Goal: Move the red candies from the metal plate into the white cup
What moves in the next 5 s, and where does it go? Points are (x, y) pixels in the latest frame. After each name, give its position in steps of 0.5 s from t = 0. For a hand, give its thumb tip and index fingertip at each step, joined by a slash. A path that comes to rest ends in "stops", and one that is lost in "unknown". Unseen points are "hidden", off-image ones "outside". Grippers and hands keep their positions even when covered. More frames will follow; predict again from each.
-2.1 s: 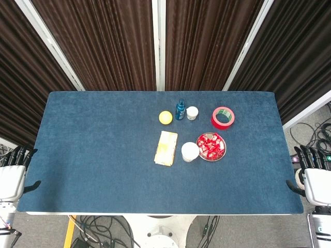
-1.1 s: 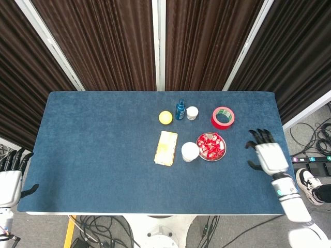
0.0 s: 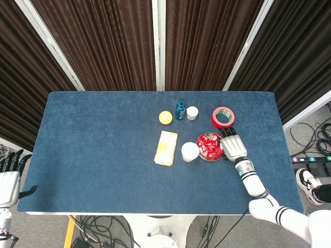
red wrapped candy: (220, 151) (216, 151) (217, 143) (195, 149) (189, 153) stops
red wrapped candy: (212, 156) (212, 156) (212, 156) hidden hidden (212, 156) (212, 156) (212, 156) (212, 154) (206, 152) (195, 149)
left robot hand: (37, 186)/(32, 155) (36, 187)/(29, 156) (35, 187)/(28, 156) (34, 188)/(27, 157) (32, 189)/(25, 158) (34, 189)/(27, 158) (34, 190)/(27, 160) (34, 192)/(26, 161) (33, 192)/(26, 162) stops
right robot hand: (222, 154)/(219, 145) (218, 154)/(215, 147) (217, 146)/(215, 139) (198, 151)/(194, 145) (198, 150)/(192, 134) (222, 153)/(215, 137) (220, 159)/(215, 147) (217, 159)/(212, 150) (216, 158)/(211, 150) (209, 155)/(205, 149) (198, 152)/(195, 146)

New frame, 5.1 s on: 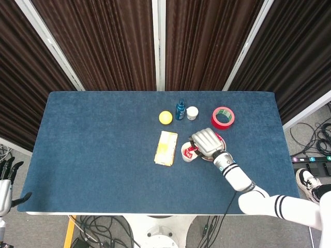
red wrapped candy: (193, 149) (190, 153) stops
red wrapped candy: hidden hidden (209, 148) (209, 148) (209, 148) (209, 148) (209, 147) (208, 141) (193, 150) (189, 153) (189, 153)
right robot hand: (195, 151)/(193, 146) (194, 156)/(186, 141) (204, 150)/(195, 130) (215, 152)/(208, 136) (213, 155)/(209, 143) (211, 154)/(207, 144) (211, 152)/(208, 144) (207, 145)/(204, 137) (196, 152)/(191, 143) (205, 150)/(200, 137) (210, 151)/(204, 139)

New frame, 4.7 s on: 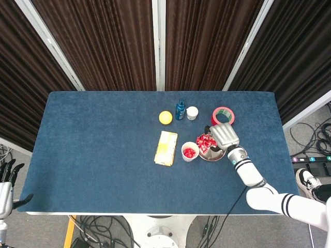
red wrapped candy: (204, 149) (204, 149) (204, 149) (204, 149) (205, 145) (193, 150) (190, 152) stops
red wrapped candy: (208, 144) (208, 144) hidden hidden hidden hidden (208, 144) (208, 144) (208, 144) (208, 142) (202, 139)
right robot hand: (210, 148)/(206, 133) (209, 154)/(203, 143) (205, 156)/(201, 144) (205, 153)/(202, 145) (205, 149)/(203, 142) (193, 153)/(189, 145) (204, 146)/(198, 133) (213, 148)/(209, 136) (212, 149)/(208, 140) (211, 145)/(208, 138) (202, 143)/(199, 136)

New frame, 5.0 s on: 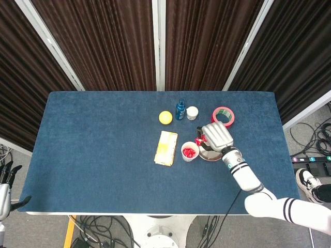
red wrapped candy: (202, 139) (191, 150) (189, 152) stops
red wrapped candy: (200, 142) hidden (200, 142) (200, 142) (200, 142) (201, 139) (197, 143) (191, 150) (190, 152) stops
left robot hand: (31, 196)/(22, 166) (34, 194)/(26, 164) (36, 193)/(29, 163) (36, 193)/(29, 163) (35, 193)/(27, 163) (34, 193)/(25, 163) stops
right robot hand: (202, 143)/(199, 136) (194, 151)/(188, 142) (203, 145)/(199, 134) (205, 148)/(201, 137) (202, 148)/(200, 138) (202, 143)/(200, 136) (198, 146)/(195, 139) (199, 148)/(193, 135) (211, 147)/(206, 133) (213, 145)/(209, 136) (208, 145)/(205, 137)

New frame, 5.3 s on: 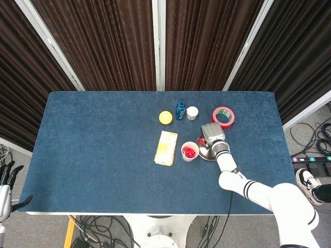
red wrapped candy: (204, 140) (203, 139) (195, 144) (190, 151) stops
red wrapped candy: hidden hidden hidden hidden (217, 143) (216, 144) (213, 147) (210, 148) (209, 147) (208, 148) (204, 144)
right robot hand: (205, 144)/(203, 137) (205, 142)/(202, 136) (197, 145)/(195, 139) (203, 151)/(198, 141) (220, 149)/(213, 134) (222, 151)/(218, 137) (219, 153)/(215, 140) (216, 153)/(212, 141) (213, 152)/(209, 142) (211, 152)/(207, 143) (207, 148)/(203, 140)

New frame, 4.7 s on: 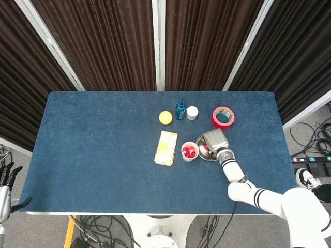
red wrapped candy: (207, 148) (202, 142) (191, 147) (187, 150) stops
red wrapped candy: hidden hidden (213, 138) hidden (213, 138) (212, 139) (211, 140) (207, 141) (193, 147) (190, 150) (190, 150)
right robot hand: (210, 152)/(206, 144) (205, 146)/(201, 138) (193, 150)/(189, 143) (193, 149)/(187, 139) (218, 148)/(213, 133) (217, 148)/(213, 136) (213, 145)/(210, 137) (209, 144)/(205, 137) (194, 151)/(191, 145) (193, 151)/(187, 142) (225, 148)/(221, 136)

